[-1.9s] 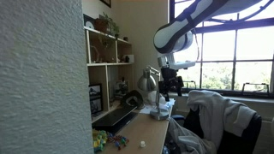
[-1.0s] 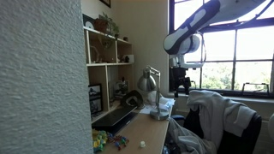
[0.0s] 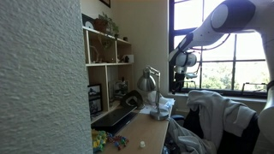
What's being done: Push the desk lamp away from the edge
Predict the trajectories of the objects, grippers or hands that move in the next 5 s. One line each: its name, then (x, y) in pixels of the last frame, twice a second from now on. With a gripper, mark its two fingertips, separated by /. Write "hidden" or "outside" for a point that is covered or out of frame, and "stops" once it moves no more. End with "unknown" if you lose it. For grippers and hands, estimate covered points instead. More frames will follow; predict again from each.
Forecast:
gripper: (179, 93)/(174, 94) (178, 93)/(173, 95) (178, 98)/(173, 100) (178, 104)/(174, 107) (174, 107)/(172, 110) (168, 108)/(165, 111) (163, 108)/(161, 112) (159, 109)/(157, 113) (157, 111)/(156, 112) (157, 111)/(156, 112) (152, 111)/(152, 112)

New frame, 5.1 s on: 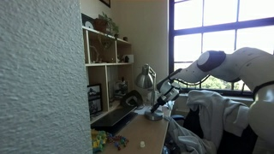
gripper: (152, 111)/(151, 112) (149, 112)/(148, 113) (147, 111)/(147, 112) (145, 110)/(145, 111) (148, 107)/(148, 107) (150, 104)/(148, 107) (150, 96)/(146, 100) (152, 96)/(148, 99) (157, 96)/(153, 100) (164, 97)/(160, 101) (167, 99)/(163, 103)

